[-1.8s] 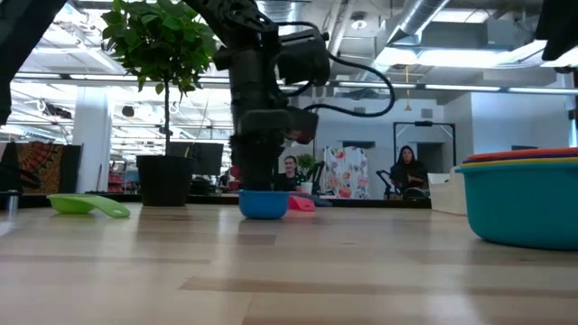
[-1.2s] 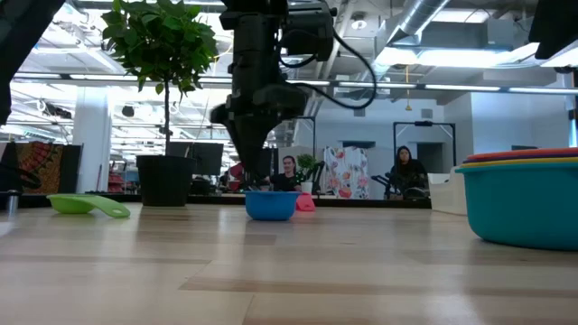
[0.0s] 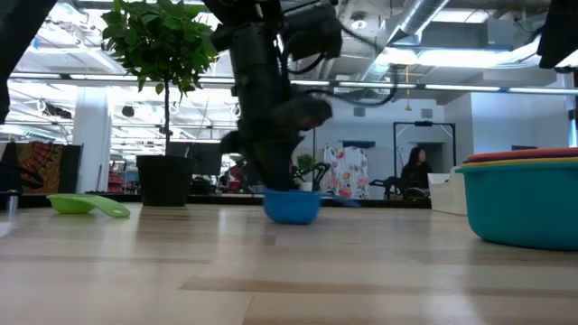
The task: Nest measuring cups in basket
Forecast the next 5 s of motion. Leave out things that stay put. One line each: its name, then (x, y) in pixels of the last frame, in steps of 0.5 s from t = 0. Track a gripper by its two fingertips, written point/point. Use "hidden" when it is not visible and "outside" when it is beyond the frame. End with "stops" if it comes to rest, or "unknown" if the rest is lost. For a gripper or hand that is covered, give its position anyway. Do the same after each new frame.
blue measuring cup: (298, 206) (440, 76) (528, 73) (535, 125) (528, 172) stops
robot's left gripper: (282, 201)/(283, 201) (418, 87)/(418, 87) (505, 82)/(505, 82) (512, 125)/(512, 125) (486, 147)/(499, 139) (392, 124)/(404, 117) (321, 148)/(326, 147) (323, 160)/(321, 161) (305, 192)/(302, 194) (313, 189)/(312, 189) (311, 193)/(310, 194)
robot's right gripper: (542, 56)/(544, 68) (542, 43)/(544, 55) (555, 26)/(556, 41) (570, 28)/(571, 42) (570, 26)/(573, 43) (567, 25)/(569, 45) (528, 37)/(532, 51) (453, 47)/(463, 59) (438, 50)/(449, 61) (439, 51)/(449, 62) (444, 46)/(455, 56)

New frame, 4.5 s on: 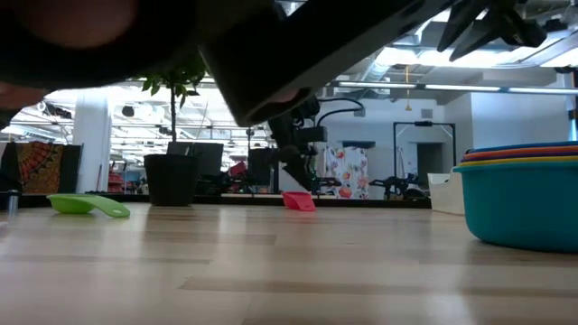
blue measuring cup: (528, 172) (528, 172) (528, 172) (528, 172) (528, 172) (528, 172) (528, 172) (526, 171) (519, 170) (513, 170) (513, 170)
pink measuring cup: (298, 201) (299, 200) (306, 200) (340, 162) (419, 103) (482, 90) (521, 111) (538, 129) (524, 143) (510, 157) (510, 157)
yellow measuring cup: (526, 194) (526, 194) (526, 194) (526, 194) (526, 194) (526, 194) (526, 194) (524, 194) (519, 194) (514, 193) (514, 193)
purple measuring cup: (527, 186) (527, 186) (527, 186) (527, 186) (527, 186) (527, 186) (527, 186) (524, 186) (519, 185) (514, 185) (514, 185)
orange measuring cup: (527, 178) (527, 178) (527, 178) (527, 178) (527, 178) (527, 178) (527, 178) (524, 178) (519, 177) (513, 177) (513, 177)
robot's left gripper: (313, 189)/(312, 189) (311, 193)/(310, 194) (305, 201)/(305, 201) (322, 167)/(322, 167) (401, 124)/(401, 124) (474, 83)/(474, 83) (526, 125)/(526, 125) (517, 152)/(518, 152) (492, 166)/(499, 163) (473, 149)/(509, 133) (433, 113)/(462, 98)
robot's right gripper: (439, 51)/(449, 62) (444, 46)/(455, 56) (450, 42)/(460, 53) (489, 41)/(498, 53) (545, 27)/(548, 41) (545, 33)/(546, 46) stops

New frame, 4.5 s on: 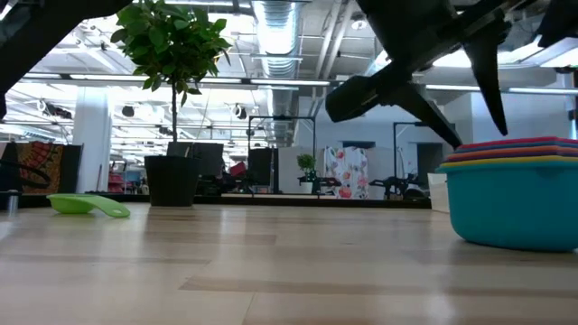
green measuring cup: (85, 204) (85, 204) (85, 204) (85, 204) (85, 204) (85, 204) (85, 204) (85, 204) (89, 203) (93, 202) (163, 201)
robot's left gripper: (473, 149)/(509, 133) (433, 113)/(462, 98) (287, 125)/(298, 123) (284, 131)/(287, 128) (243, 125)/(245, 121) (164, 139)/(159, 135) (114, 177)/(106, 177) (115, 179)/(116, 179) (85, 191)/(87, 191) (82, 206)/(85, 207) (136, 203)/(137, 203)
robot's right gripper: (543, 33)/(543, 45) (543, 32)/(543, 45) (535, 32)/(539, 45) (527, 39)/(532, 50) (519, 39)/(524, 50) (488, 42)/(495, 52) (468, 65)/(478, 71) (446, 74)/(457, 80) (438, 88)/(450, 93) (447, 87)/(458, 92) (492, 86)/(502, 91)

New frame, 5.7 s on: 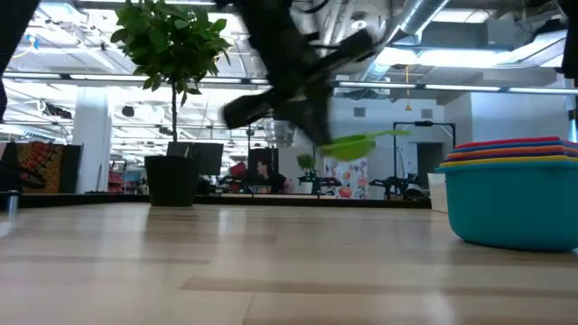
green measuring cup: (353, 146) (478, 97) (513, 104) (506, 129) (509, 135) (511, 142) stops
robot's left gripper: (330, 155)/(330, 155) (453, 109)/(453, 109) (491, 115)/(491, 115) (476, 129)/(485, 124) (473, 131)/(492, 119) (439, 122)/(454, 114) (457, 133)/(469, 126) (477, 166)/(490, 158) (496, 166)/(509, 157) (493, 132)/(505, 120) (383, 107)/(390, 102)
robot's right gripper: (565, 74)/(570, 77) outside outside outside outside outside outside outside outside outside (529, 29)/(499, 72)

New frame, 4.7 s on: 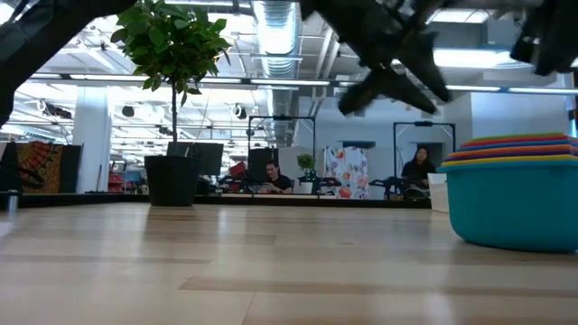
blue measuring cup: (515, 169) (515, 169) (515, 169) (515, 169) (515, 169) (515, 169) (527, 167) (521, 153) (524, 159) (499, 151) (474, 143)
pink measuring cup: (515, 156) (515, 156) (515, 156) (515, 156) (515, 156) (515, 156) (528, 153) (517, 142) (521, 148) (498, 143) (475, 137)
green measuring cup: (515, 144) (515, 144) (515, 144) (515, 144) (515, 144) (515, 144) (529, 142) hidden (518, 138) (497, 134) (476, 130)
teal measuring cup: (516, 204) (516, 204) (516, 204) (516, 204) (516, 204) (516, 204) (524, 204) (524, 189) (527, 194) (499, 177) (471, 161)
yellow measuring cup: (516, 192) (516, 192) (516, 192) (516, 192) (516, 192) (516, 192) (526, 192) (523, 178) (526, 183) (499, 169) (472, 155)
purple measuring cup: (516, 184) (516, 184) (516, 184) (516, 184) (516, 184) (516, 184) (527, 183) (522, 170) (526, 175) (499, 163) (473, 152)
orange measuring cup: (515, 176) (515, 176) (515, 176) (515, 176) (515, 176) (515, 176) (527, 175) (522, 162) (525, 167) (499, 157) (473, 147)
robot's left gripper: (448, 109)/(458, 100) (357, 108)/(363, 105) (334, 112)/(338, 108) (259, 137)/(263, 132) (211, 144)/(216, 137) (210, 142)/(216, 135) (204, 143)/(211, 136) (205, 145)/(212, 138) stops
robot's right gripper: (560, 57)/(548, 72) (511, 65)/(484, 99) (472, 73)/(464, 105) (468, 76)/(450, 116) (474, 116)/(442, 158) (498, 139)/(452, 183) (509, 162)/(468, 200) (492, 172)/(475, 189) (496, 164)/(483, 177) (455, 113)/(448, 123) (427, 115)/(429, 119)

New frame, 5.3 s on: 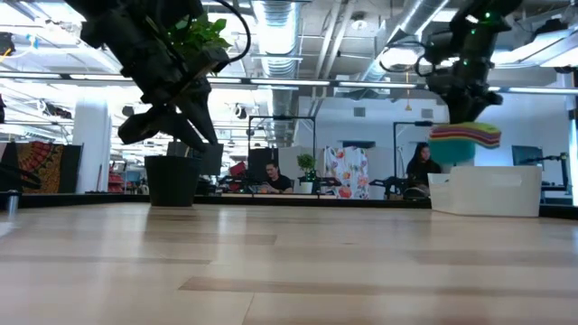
blue measuring cup: (459, 138) (458, 157) (457, 175) (451, 178) hidden hidden (470, 183) stops
pink measuring cup: (461, 134) (459, 152) (457, 171) (451, 173) (456, 176) (467, 180) stops
green measuring cup: (463, 128) (461, 147) (458, 165) (450, 168) (455, 172) (469, 176) stops
teal measuring cup: (454, 151) (454, 169) (453, 187) (449, 189) hidden hidden hidden hidden hidden hidden hidden
yellow measuring cup: (456, 147) (455, 165) (454, 183) (449, 186) (453, 188) (463, 190) stops
purple measuring cup: (457, 144) (456, 162) (455, 181) (450, 183) (454, 185) (465, 187) stops
orange measuring cup: (458, 141) (457, 159) (456, 178) (450, 180) (455, 183) (466, 185) stops
white basket: (486, 191) (482, 189) (479, 186) (468, 185) (467, 187) (472, 191) stops
robot's left gripper: (210, 149)/(216, 143) (211, 150)/(218, 145) (212, 152)/(218, 147) (197, 161)/(204, 157) (196, 162)/(203, 157) (196, 162)/(203, 157) (203, 152)/(209, 147) (226, 51)/(228, 46) outside (162, 52)/(162, 52) (122, 44)/(122, 44)
robot's right gripper: (449, 128)/(455, 130) (449, 145)/(456, 145) (453, 164)/(460, 163) (440, 168)/(446, 168) (452, 169)/(459, 168) (450, 169)/(465, 168) (443, 151)/(458, 150) (362, 57)/(367, 66) outside outside (425, 16)/(424, 17)

